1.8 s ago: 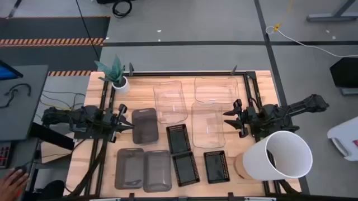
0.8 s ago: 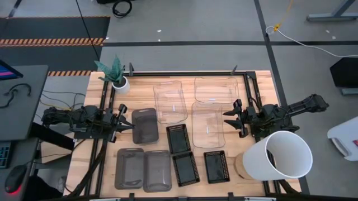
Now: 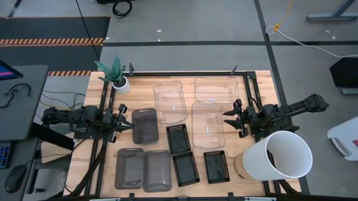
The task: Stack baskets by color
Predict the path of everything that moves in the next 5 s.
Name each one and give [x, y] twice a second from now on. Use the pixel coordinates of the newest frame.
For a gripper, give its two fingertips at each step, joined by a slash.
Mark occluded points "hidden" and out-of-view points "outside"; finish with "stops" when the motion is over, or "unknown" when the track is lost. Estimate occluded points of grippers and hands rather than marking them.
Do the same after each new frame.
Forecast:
gray translucent basket: [129, 169] [129, 169] [129, 169] [129, 169] [129, 169] [129, 169] [129, 169] [130, 171] [130, 174] [132, 164] [136, 146]
robot's left gripper: [134, 125]/[134, 126] [134, 125]/[134, 126] [130, 139]/[129, 139] [138, 145]/[138, 145] [138, 144]/[138, 144] [130, 148]/[130, 149] [129, 148]/[130, 154] [127, 151]/[127, 155] [120, 154]/[120, 154] [131, 152]/[131, 152] [136, 127]/[136, 127]

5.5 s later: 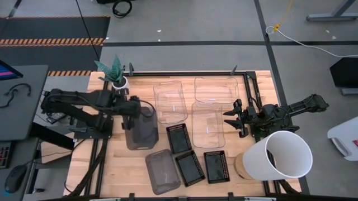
robot's left gripper: [134, 108]/[134, 108] [131, 106]/[131, 106] [134, 108]/[134, 108] [134, 106]/[134, 106] [134, 111]/[134, 111] [134, 113]/[134, 113] [136, 110]/[136, 114] [143, 111]/[144, 117] [154, 133]/[155, 139] [162, 148]/[163, 154] [158, 153]/[158, 157]

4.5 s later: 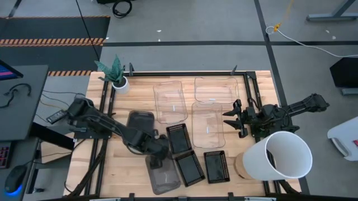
gray translucent basket: [163, 171] [163, 171] [156, 163] [145, 146] [135, 127] [134, 127] [136, 128] stops
robot's left gripper: [162, 148]/[163, 154] [158, 153]/[158, 157] [159, 152]/[159, 152] [146, 124]/[146, 124] [138, 103]/[138, 103] [140, 111]/[140, 111] [140, 107]/[139, 113] [165, 100]/[167, 107] [176, 111]/[178, 117] [180, 114]/[181, 120] [176, 116]/[178, 125]

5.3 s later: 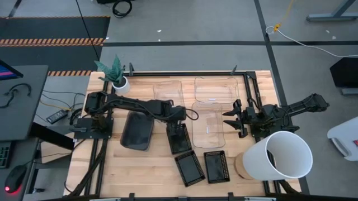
clear plastic basket: [169, 102] [168, 96] [175, 97] [189, 107] [203, 116] [194, 112] [183, 109] stops
clear plastic basket: [208, 124] [208, 124] [208, 124] [208, 124] [208, 124] [196, 119] [185, 113] stops
black mesh basket: [178, 138] [178, 138] [178, 138] [178, 138] [178, 138] [171, 138] [161, 138] stops
robot's left gripper: [175, 116]/[176, 122] [173, 117]/[173, 118] [180, 113]/[180, 113] [195, 131]/[195, 131] [202, 136]/[202, 136] [196, 132]/[196, 132] [185, 128]/[185, 128] [184, 124]/[184, 131] [167, 139]/[166, 146] [177, 158]/[176, 163] [184, 151]/[184, 157]

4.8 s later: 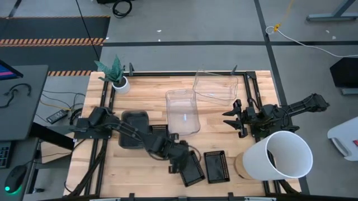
black mesh basket: [159, 138] [159, 138] [159, 138] [159, 138] [159, 139] [160, 145] [163, 154] stops
black mesh basket: [190, 168] [188, 169] [186, 170] [171, 156] [159, 142] [158, 148] [158, 159] [161, 157] [162, 156] stops
robot's left gripper: [180, 153]/[181, 158] [184, 153]/[185, 160] [183, 155]/[183, 157] [170, 146]/[170, 146] [155, 122]/[155, 123] [158, 132]/[158, 132] [161, 144]/[161, 146] [167, 144]/[166, 147] [161, 163]/[158, 172] [160, 166]/[157, 173] [158, 167]/[157, 167]

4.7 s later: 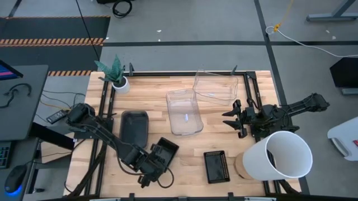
robot's left gripper: [160, 165]/[158, 169] [157, 167]/[157, 168] [163, 161]/[160, 169] [174, 136]/[173, 142] [168, 122]/[168, 124] [157, 115]/[157, 115] [139, 107]/[139, 107] [130, 106]/[130, 106] [133, 114]/[133, 114] stops
robot's right gripper: [223, 121]/[222, 115] [223, 121]/[222, 115] [223, 121]/[222, 115] [223, 121]/[222, 115] [223, 121]/[222, 115] [223, 121]/[222, 115] [227, 110]/[227, 103] [213, 94]/[216, 89] [206, 91]/[210, 87] [217, 90]/[220, 85] [227, 97]/[228, 92]

